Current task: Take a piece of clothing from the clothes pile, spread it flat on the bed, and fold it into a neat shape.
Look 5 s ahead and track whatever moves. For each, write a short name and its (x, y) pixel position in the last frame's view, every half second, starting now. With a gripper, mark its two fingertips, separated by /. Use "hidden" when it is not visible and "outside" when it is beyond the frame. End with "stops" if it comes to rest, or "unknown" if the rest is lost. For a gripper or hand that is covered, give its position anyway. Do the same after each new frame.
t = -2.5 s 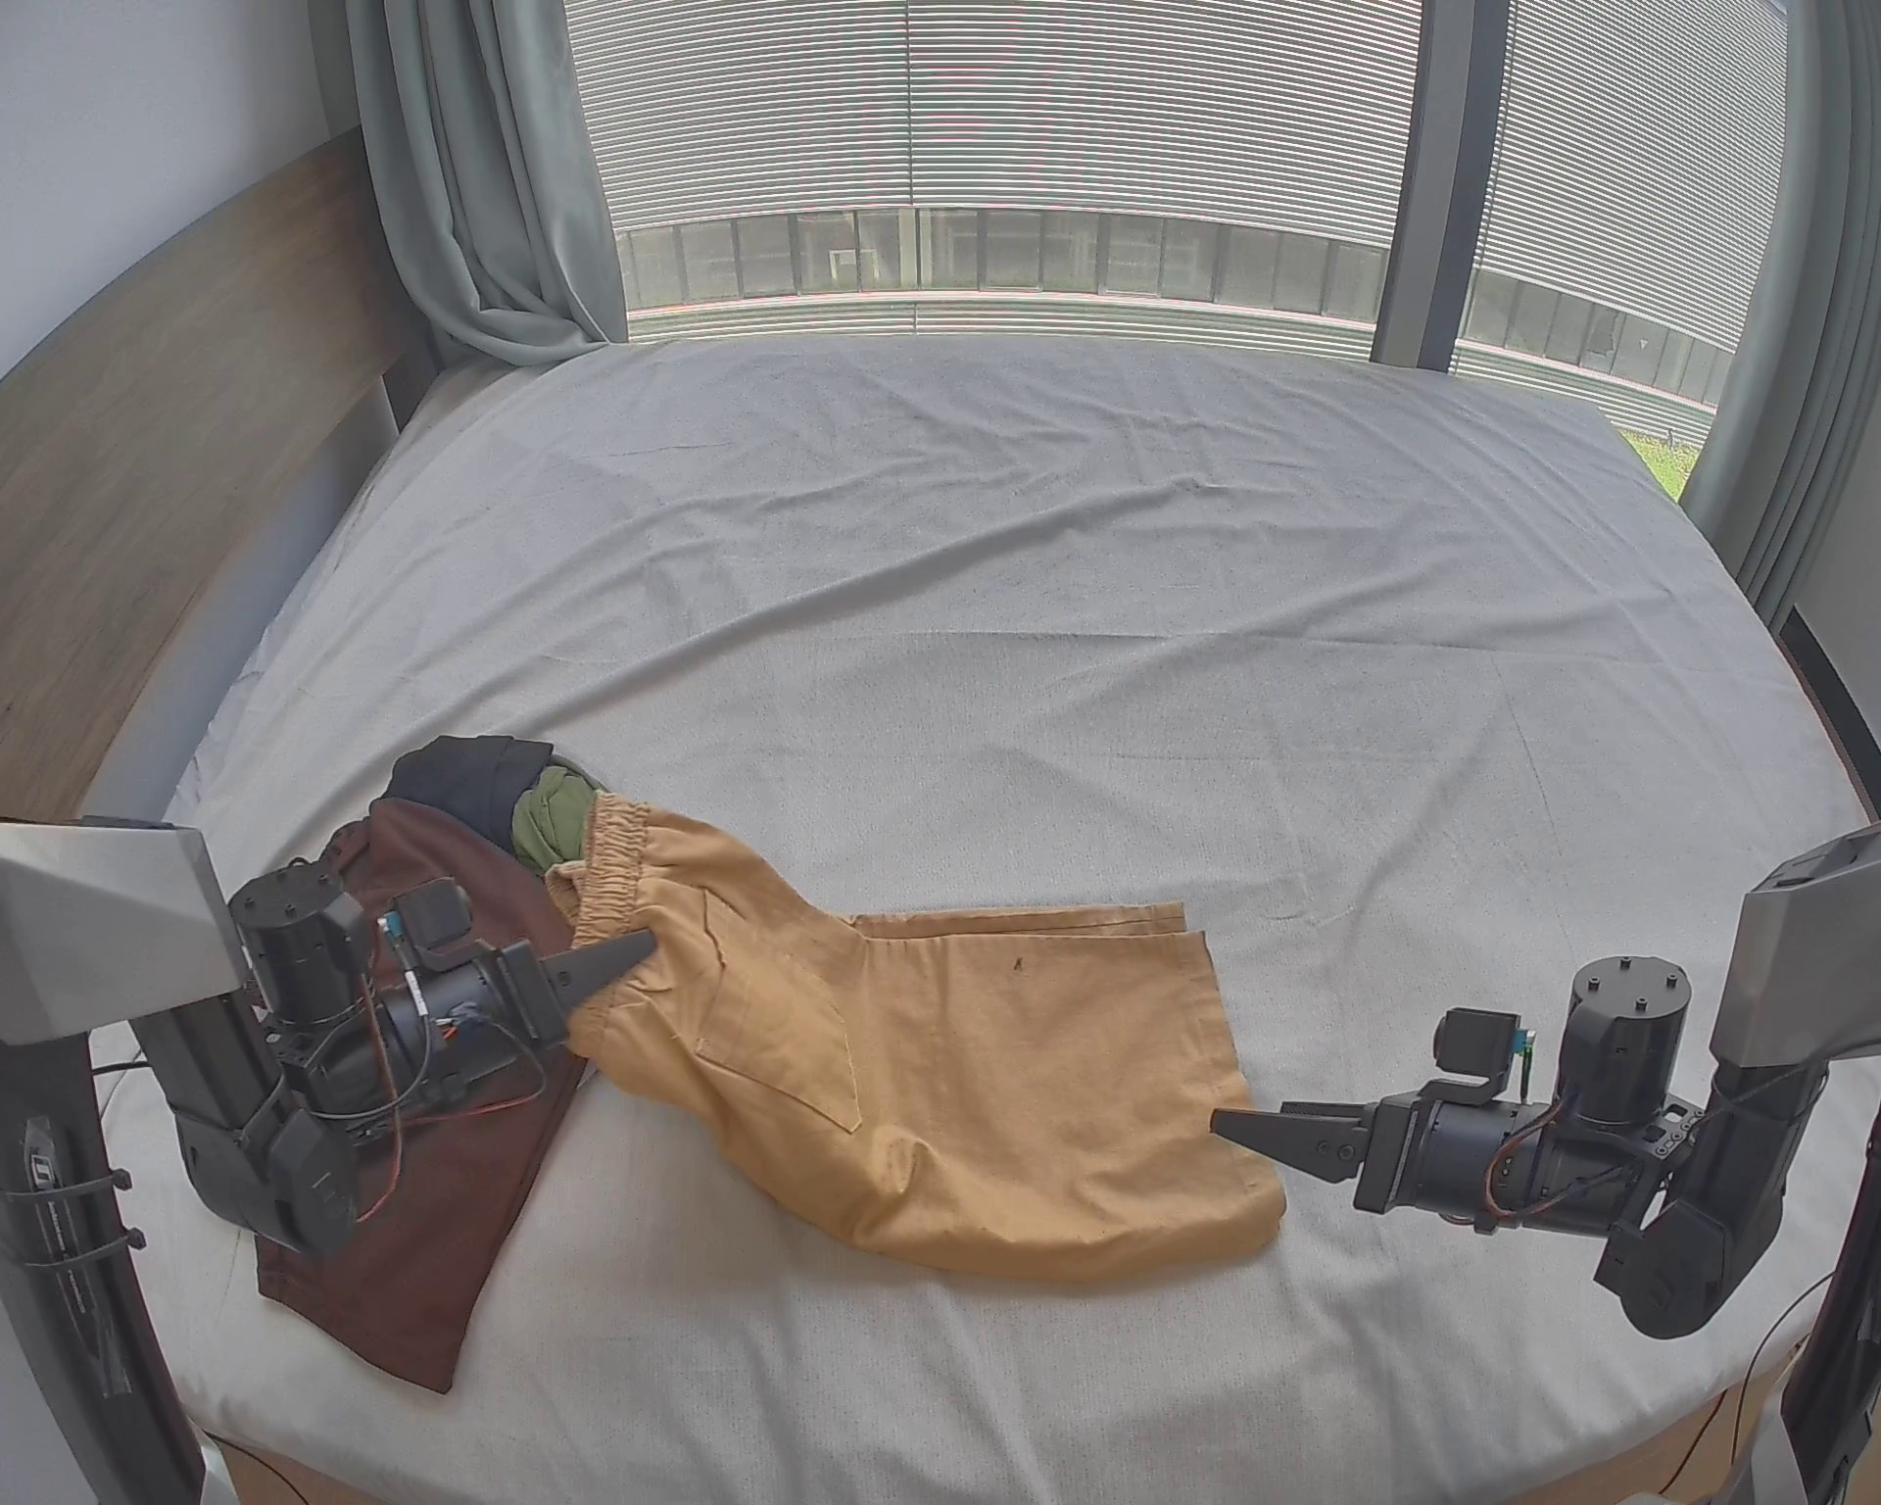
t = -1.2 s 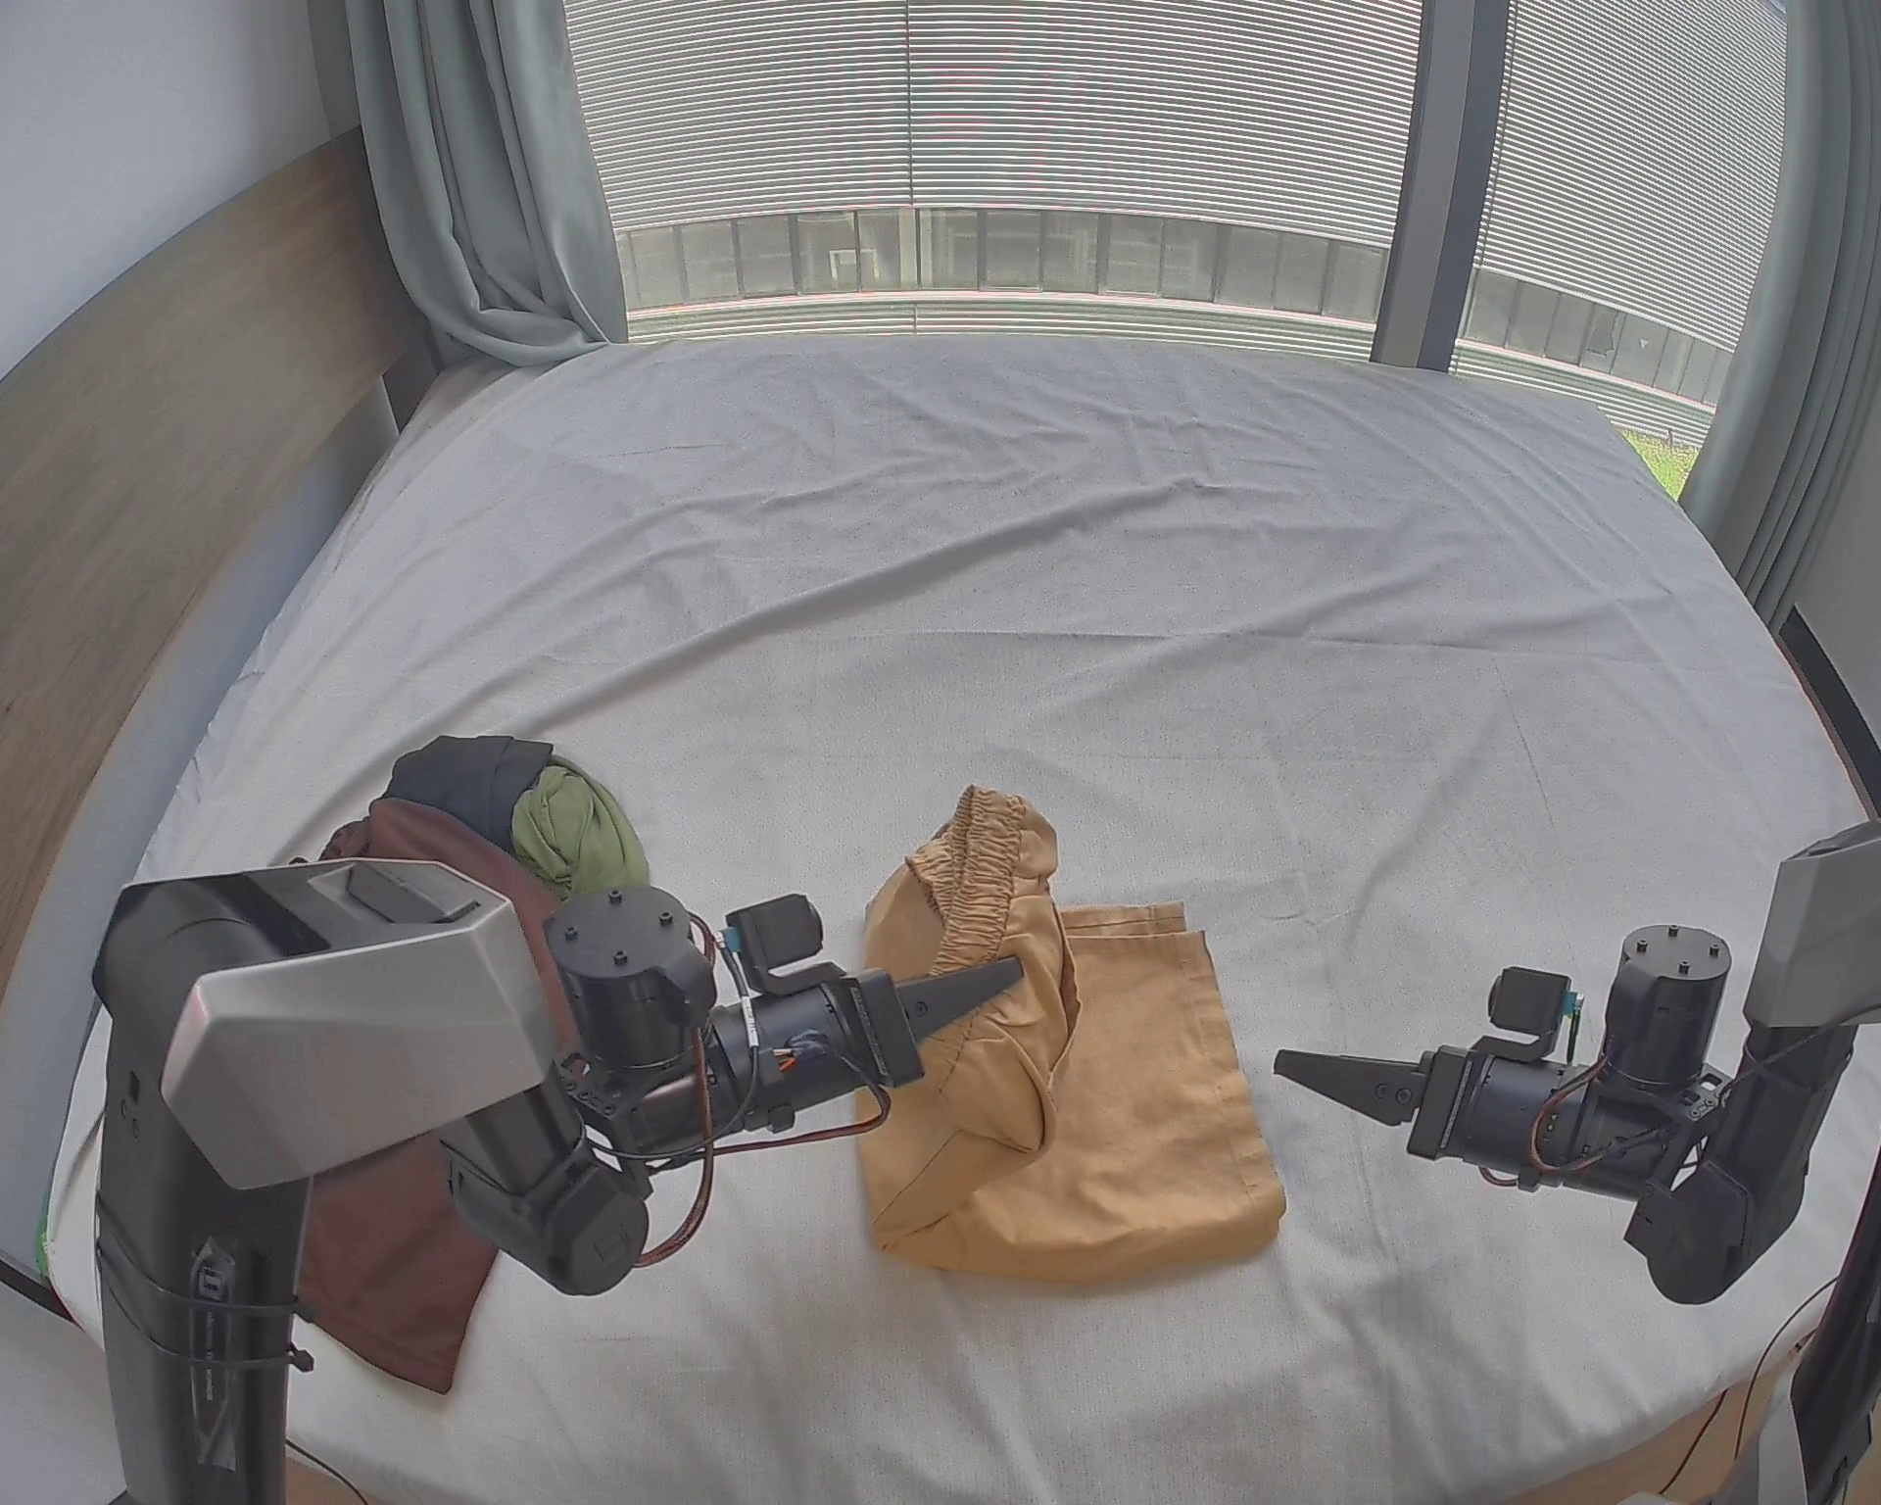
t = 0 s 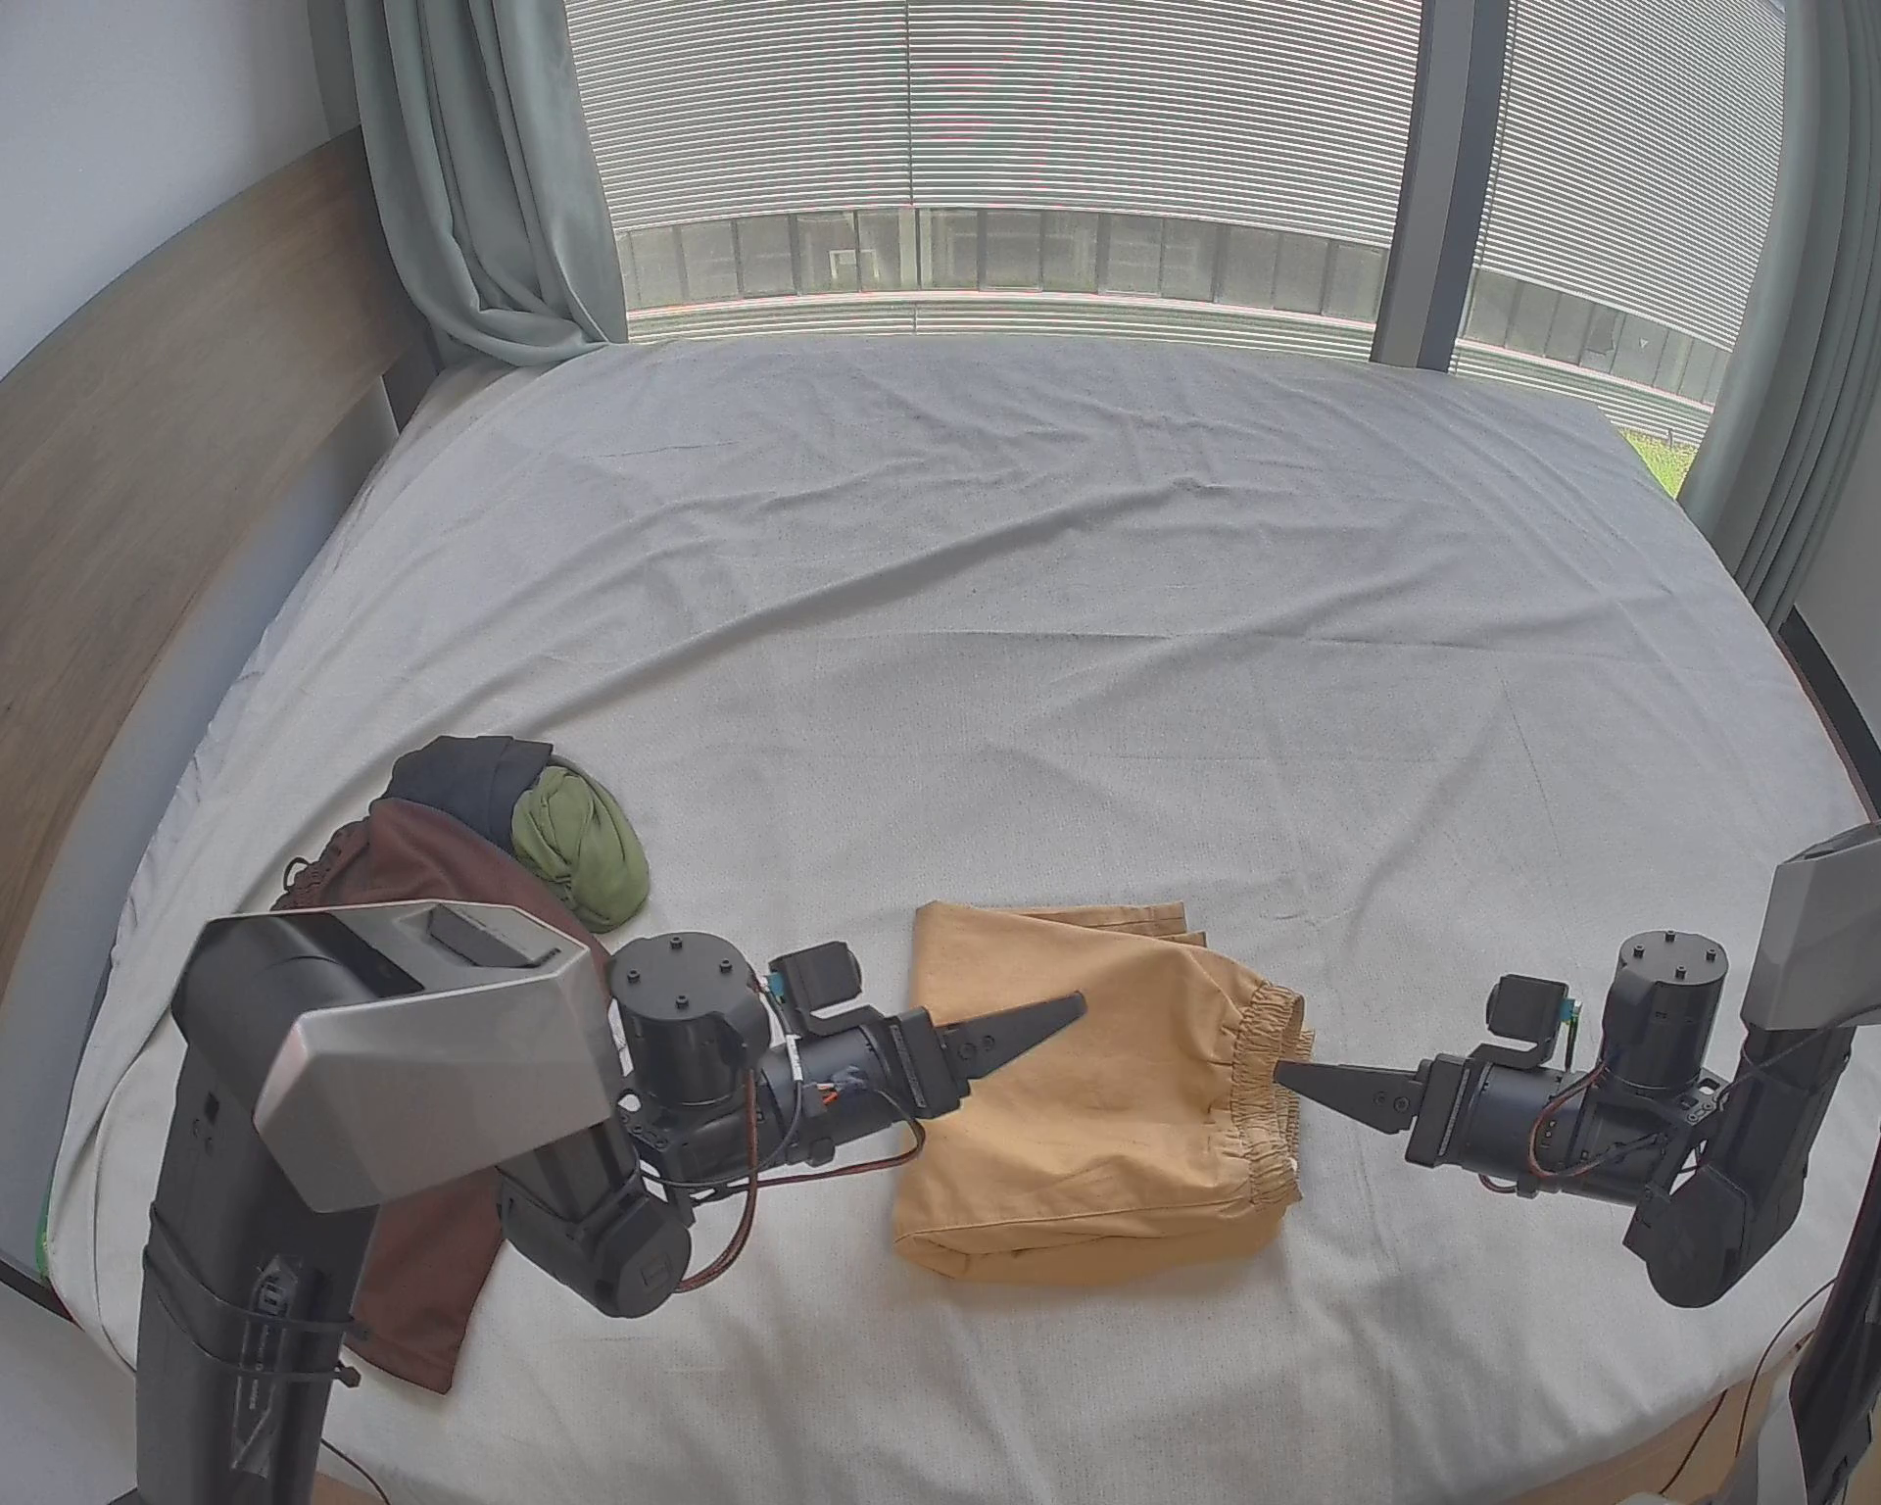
tan shorts: (1093, 1094) (1093, 1094) (1093, 1094) (1093, 1094) (1093, 1094) (1093, 1094) (1093, 1091) (1090, 1091) (1088, 1082) (1096, 1050) (1087, 994)
robot's left gripper: (989, 1011)/(1068, 997) (812, 990)/(890, 985) (749, 1005)/(828, 1010) (724, 1023)/(806, 1041) (707, 1041)/(788, 1059) (695, 1049)/(775, 1067) (695, 1052)/(777, 1073) (694, 1056)/(776, 1080) (670, 1038)/(754, 1069) (667, 1048)/(752, 1093) (665, 1048)/(750, 1094)
robot's right gripper: (1282, 1065)/(1343, 1067) (1271, 1124)/(1340, 1117) (1270, 1171)/(1341, 1166) (1247, 1186)/(1318, 1189) (1226, 1176)/(1298, 1188) (1178, 1151)/(1254, 1174) (1171, 1153)/(1215, 1168) (1184, 1161)/(1199, 1166) (1172, 1129)/(1187, 1134) (1176, 1028)/(1188, 1032) (1147, 925)/(1158, 931)

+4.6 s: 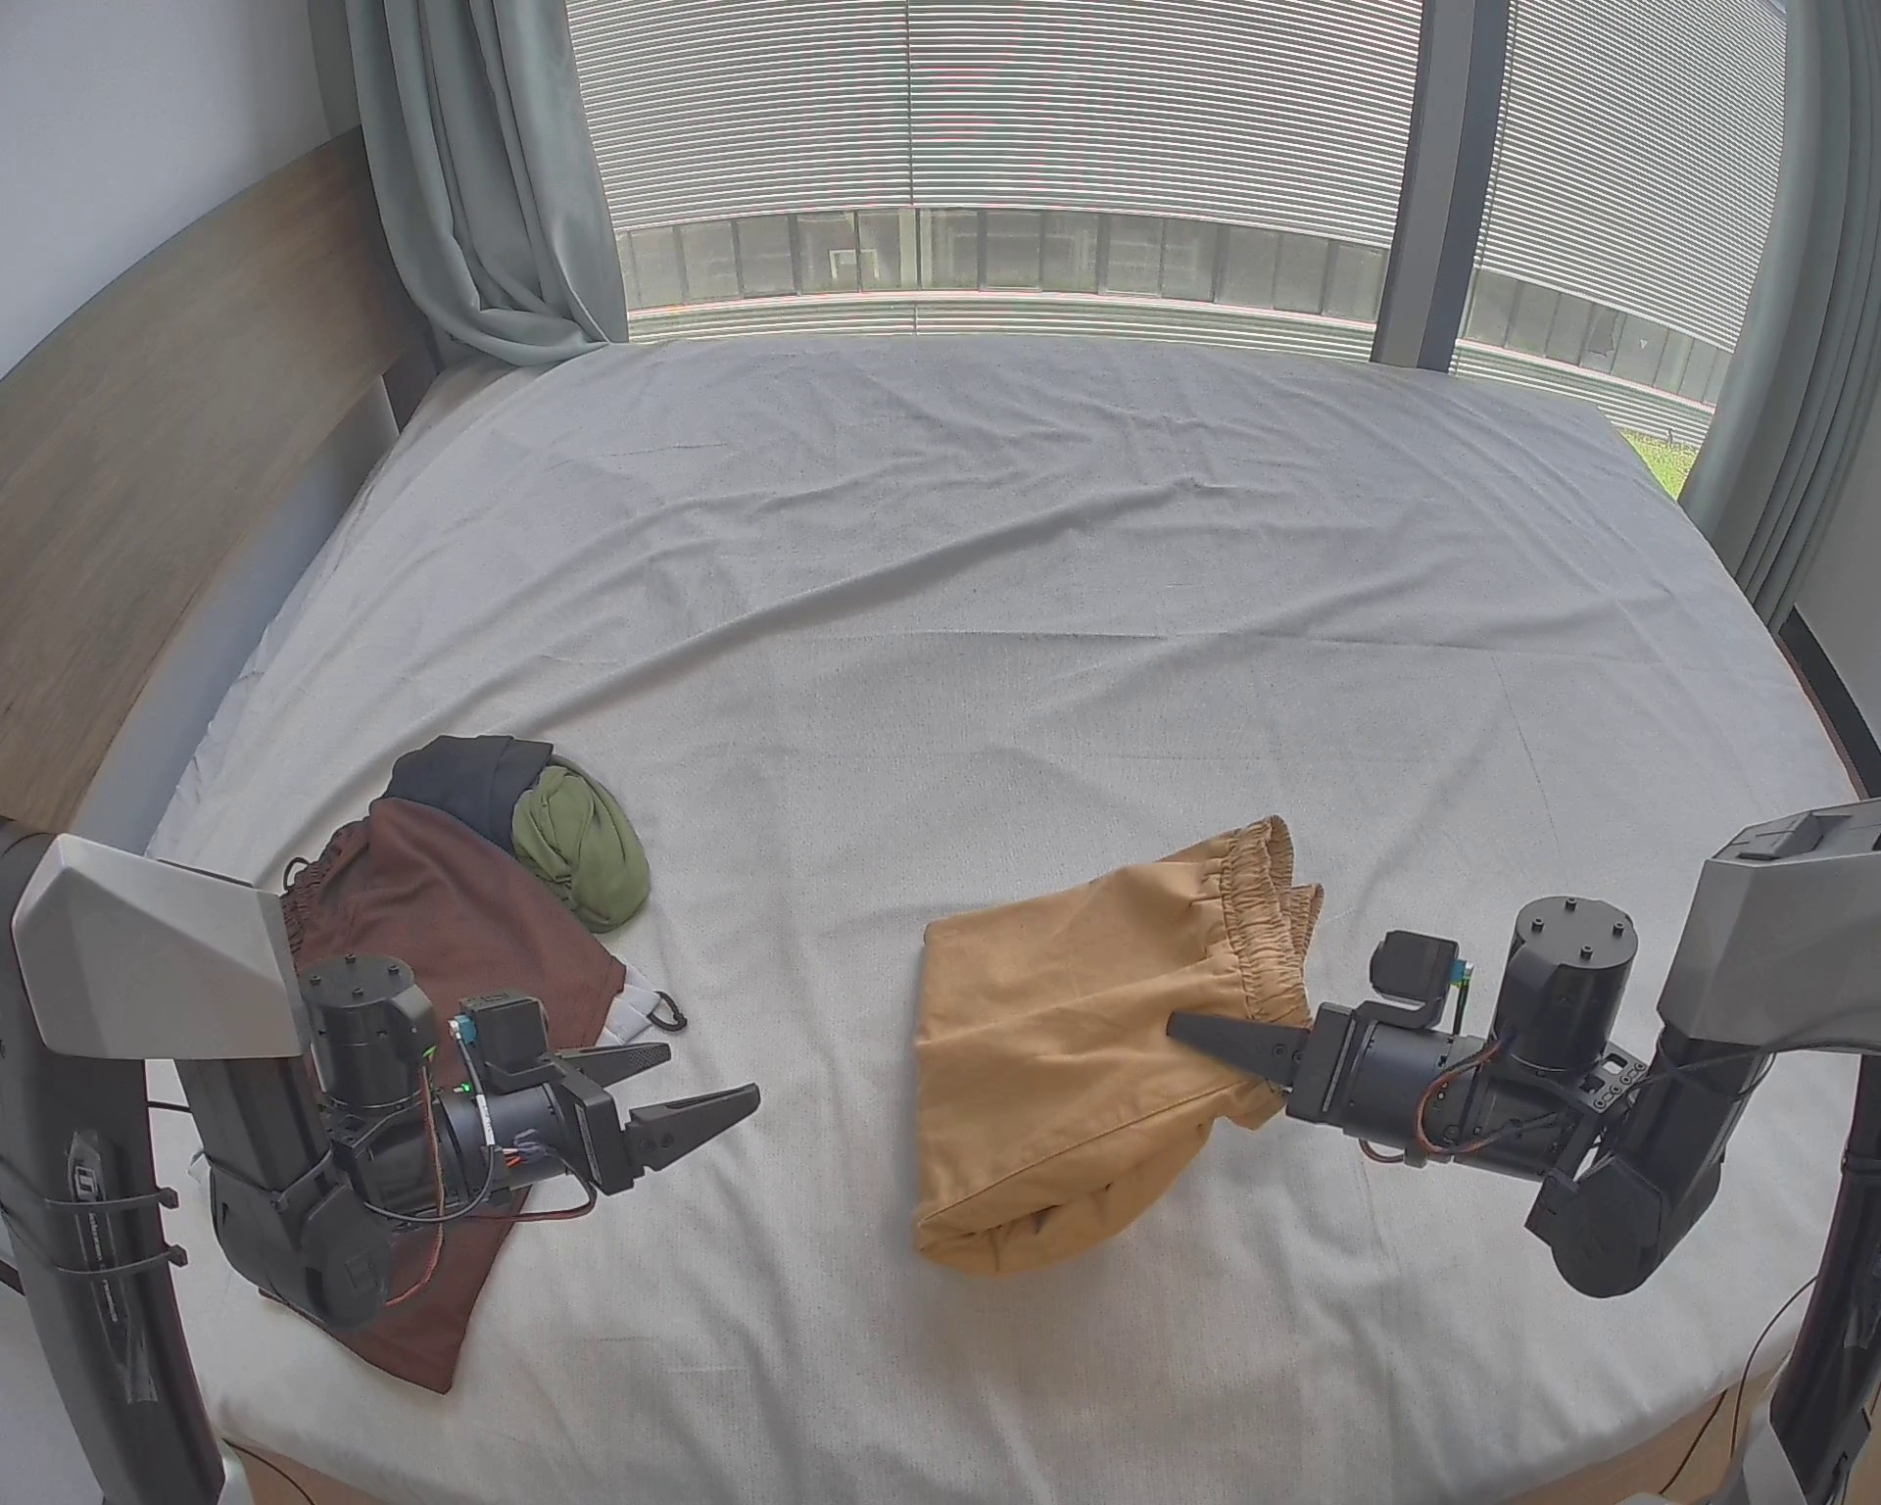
tan shorts: (1099, 1041) (1082, 969) (1054, 857) (1033, 801) (1013, 836) (992, 872) (1010, 904) (1024, 915) stops
robot's left gripper: (666, 1047)/(751, 1093) (665, 1047)/(750, 1093) (662, 1050)/(746, 1096) (660, 1047)/(744, 1093) (656, 1042)/(741, 1088) (649, 1038)/(733, 1083) (647, 1037)/(732, 1081) (643, 1033)/(727, 1076) (635, 1024)/(720, 1067) stops
robot's right gripper: (1176, 1006)/(1187, 1010) (1140, 901)/(1152, 908) (1110, 748)/(1123, 759) (1082, 688)/(1095, 700) (1026, 644)/(1040, 657) (1053, 818)/(1067, 828) (1065, 900)/(1123, 938) (1104, 996)/(1178, 1035) (1074, 952)/(1149, 990) (1024, 834)/(1095, 887) (1065, 875)/(1138, 923)

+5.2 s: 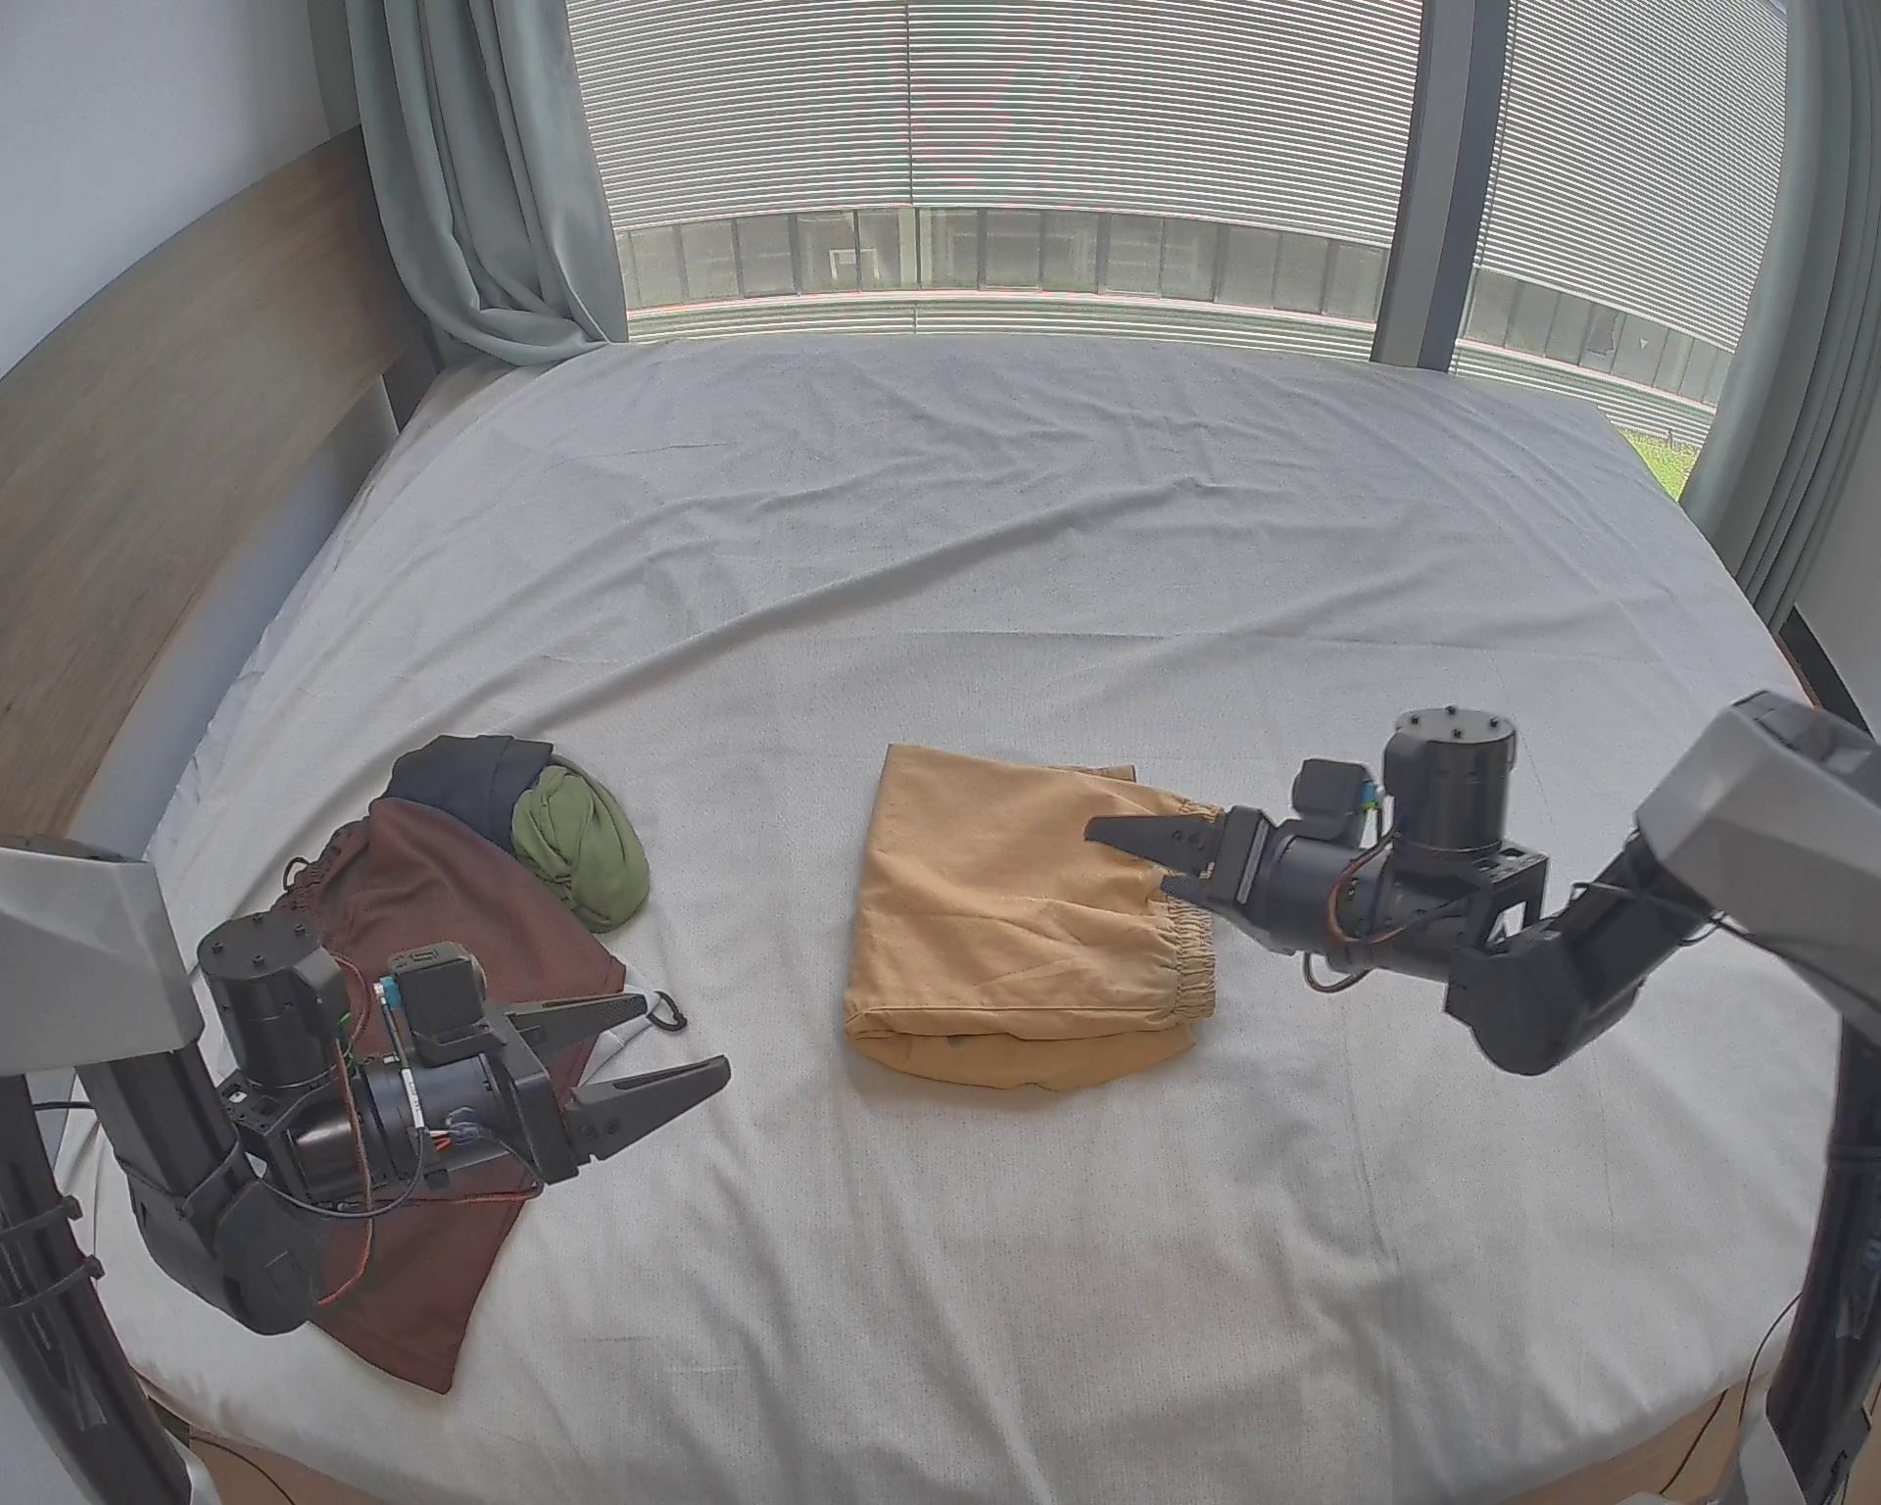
robot's left gripper: (643, 998)/(720, 1068) (612, 1015)/(666, 1174) (449, 1147)/(470, 1394) (212, 1252)/(335, 1396) (96, 1261)/(233, 1345) stops
robot's right gripper: (1110, 811)/(1184, 863) (1491, 802)/(1549, 814) (1785, 977)/(1809, 917) (1801, 1176)/outside (1788, 1240)/outside (1809, 1220)/outside (1789, 1242)/(1879, 1171) (1788, 1242)/outside (1793, 1237)/outside (1774, 1255)/(1878, 1179) (1779, 1248)/(1876, 1186)

